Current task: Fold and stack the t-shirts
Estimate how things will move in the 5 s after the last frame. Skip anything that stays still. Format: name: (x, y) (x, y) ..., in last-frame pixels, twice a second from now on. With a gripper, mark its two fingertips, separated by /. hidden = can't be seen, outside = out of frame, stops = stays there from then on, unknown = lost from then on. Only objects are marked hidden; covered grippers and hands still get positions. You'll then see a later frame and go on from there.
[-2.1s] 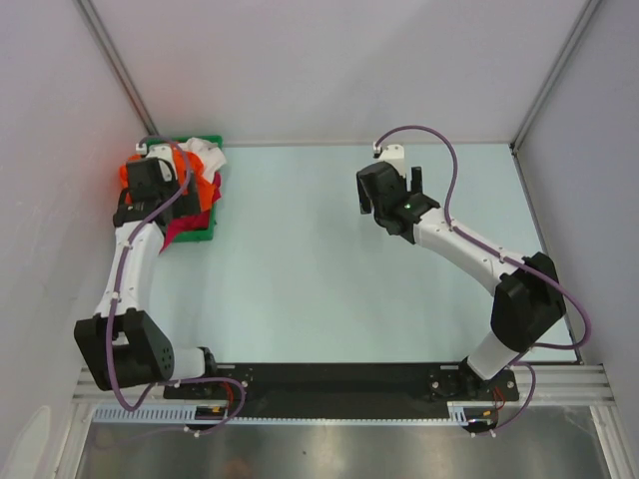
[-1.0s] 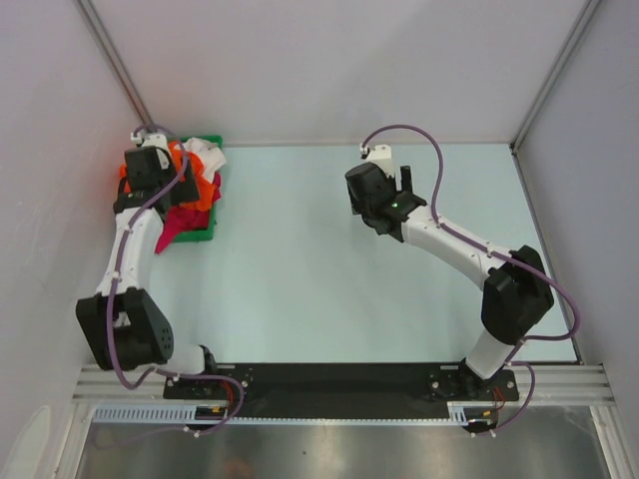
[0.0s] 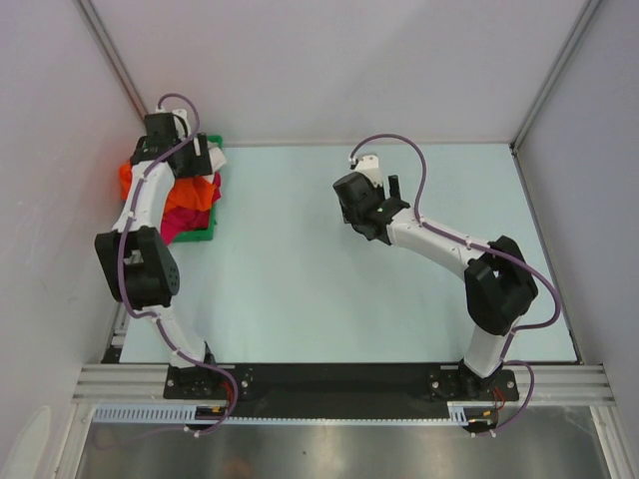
orange t-shirt: (180, 184) (180, 184) (198, 172) (216, 161) (255, 182) (299, 205) (342, 228) (341, 233) (333, 237) stops
robot's left gripper: (181, 174)/(208, 171) (185, 182)/(198, 180) (193, 178)/(193, 178) (234, 123)/(234, 123) (300, 105)/(300, 105) (348, 115)/(348, 115) (359, 151)/(359, 151) (294, 178)/(323, 197) (218, 197)/(251, 202) (221, 207)/(253, 212) (220, 212)/(253, 218)
robot's right gripper: (359, 208)/(392, 203) (361, 207)/(395, 202) (362, 205)/(396, 201) (358, 195)/(393, 192) (375, 186)/(412, 185) (396, 185)/(434, 187) (409, 187)/(448, 190) (406, 190)/(445, 192) (369, 218)/(384, 216) (337, 212)/(353, 209) (326, 226)/(342, 225)

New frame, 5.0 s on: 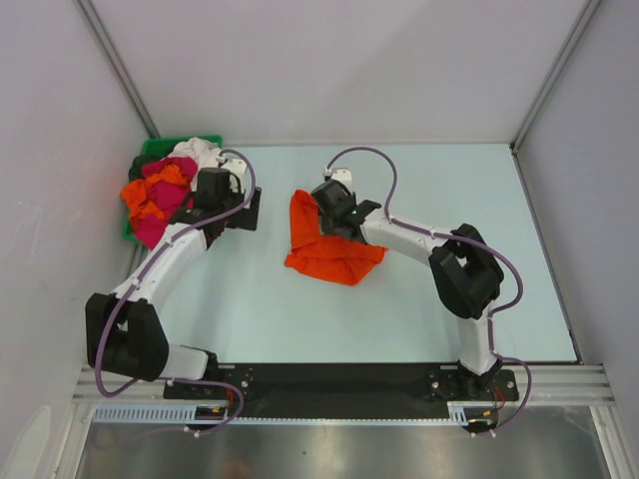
orange t-shirt: (333, 237) (333, 237) (333, 237) (338, 234) (352, 228) (368, 228) (370, 234) (370, 237) (368, 230) (362, 190) (343, 146)
robot's left gripper: (220, 212)/(253, 217) (221, 213)/(253, 219) (221, 214)/(253, 219) (228, 214)/(258, 218) (279, 202)/(307, 212) (295, 213)/(321, 224) (302, 229)/(316, 236) (299, 248)/(312, 255) (305, 259)/(305, 259) (260, 131)/(260, 131) (222, 125)/(222, 125)
robot's right gripper: (327, 225)/(343, 223) (330, 229)/(346, 229) (337, 230)/(347, 231) (350, 223)/(350, 223) (421, 142)/(421, 142) (473, 149)/(473, 149) (469, 166)/(469, 166) (465, 173)/(465, 173) (454, 175)/(454, 175) (499, 129)/(499, 129) (504, 145)/(504, 145)

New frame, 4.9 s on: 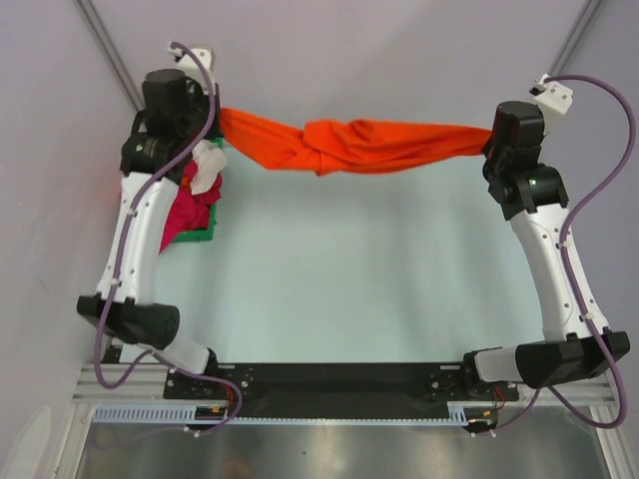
orange t-shirt: (344, 145) (338, 150) (333, 137) (324, 172) (331, 216) (334, 209) stops
robot's left gripper: (218, 113)/(218, 113) (208, 123)/(208, 123) (217, 99)/(217, 99) (208, 158)/(208, 158) (223, 161)/(223, 161) (239, 175)/(251, 176) (237, 185)/(254, 188) (247, 226)/(257, 228) (253, 224)/(262, 226) (256, 212)/(264, 213) (253, 214)/(262, 216)
robot's right gripper: (508, 138)/(508, 138) (510, 130)/(510, 130) (479, 129)/(479, 129) (456, 159)/(456, 159) (464, 159)/(464, 159) (448, 172)/(448, 172) (430, 172)/(443, 174) (406, 175)/(420, 176) (403, 178)/(415, 178) (402, 183)/(414, 184) (401, 185)/(412, 186)

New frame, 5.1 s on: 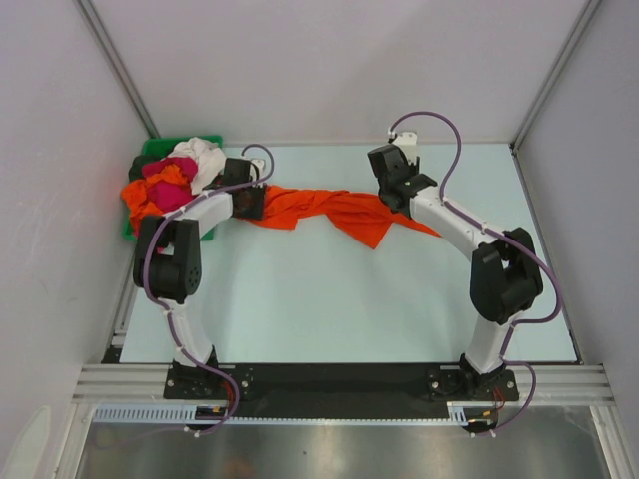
robot's left gripper: (253, 216)/(262, 217) (253, 222)/(262, 223) (251, 221)/(258, 221) (255, 220)/(255, 220) (246, 177)/(246, 177) (240, 167)/(240, 167) (238, 191)/(238, 191) (239, 203)/(239, 203) (239, 208)/(239, 208) (239, 208)/(239, 208) (234, 199)/(234, 199)
robot's right gripper: (401, 185)/(412, 186) (402, 187)/(414, 187) (403, 188)/(415, 189) (404, 187)/(414, 188) (409, 204)/(423, 205) (418, 203)/(430, 206) (408, 178)/(418, 181) (397, 181)/(407, 183) (395, 189)/(399, 190) (402, 196)/(402, 196) (424, 169)/(424, 169)

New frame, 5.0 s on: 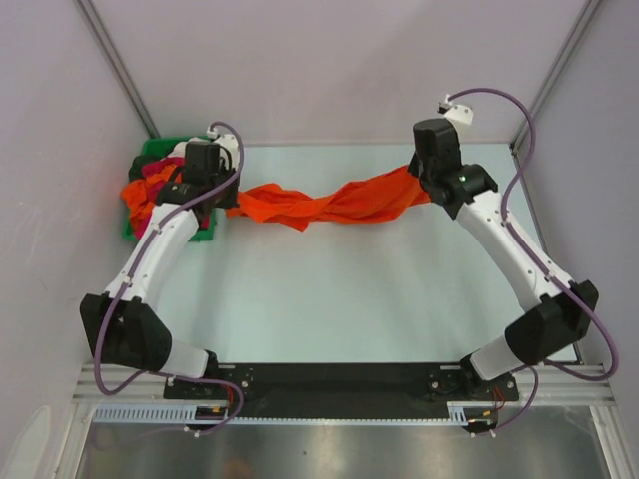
orange t-shirt: (336, 201) (334, 220) (334, 226) (336, 229) (336, 230) (337, 230) (337, 230) stops
robot's left gripper: (235, 196)/(235, 196) (233, 222)/(233, 222) (232, 225)/(232, 225) (233, 227)/(233, 227) (235, 226)/(235, 226) (235, 226)/(235, 226) (226, 179)/(226, 179) (224, 182)/(224, 182) (225, 201)/(225, 201) (226, 207)/(226, 207) (227, 210)/(227, 210)
robot's right gripper: (424, 159)/(424, 159) (415, 232)/(415, 232) (408, 256)/(412, 257) (407, 211)/(416, 214) (397, 242)/(405, 244) (396, 255)/(396, 255) (424, 176)/(424, 176) (415, 234)/(425, 237) (390, 220)/(399, 222) (384, 211)/(392, 213) (388, 215)/(388, 215)

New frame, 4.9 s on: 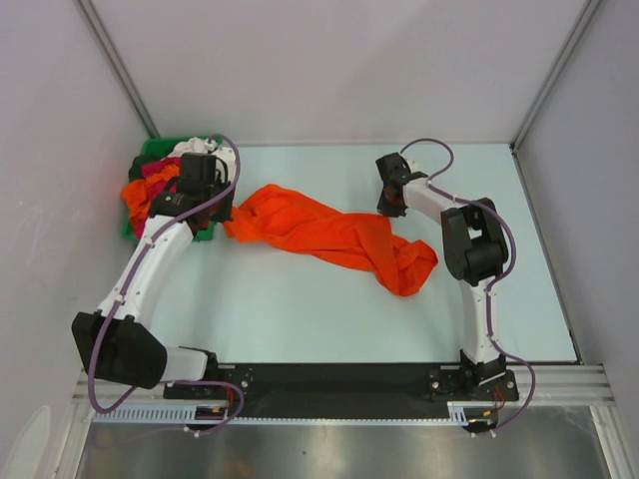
orange t-shirt: (333, 234) (334, 232) (341, 201) (320, 189) (284, 220) (306, 212) (316, 207) (296, 215) (276, 224) (309, 244) (357, 268)
robot's left gripper: (227, 210)/(227, 210) (227, 211)/(227, 211) (216, 157)/(216, 157) (189, 134)/(189, 134) (121, 133)/(121, 133) (175, 119)/(175, 119) (198, 45)/(198, 45) (179, 60)/(179, 60) (95, 126)/(95, 126) (140, 135)/(140, 135) (235, 194)/(235, 194)
robot's right gripper: (388, 214)/(388, 214) (389, 215)/(389, 215) (405, 148)/(405, 148) (452, 124)/(452, 124) (450, 141)/(450, 141) (475, 106)/(475, 106) (445, 87)/(445, 87) (434, 92)/(434, 92) (463, 115)/(463, 115) (506, 105)/(506, 105) (468, 158)/(468, 158)

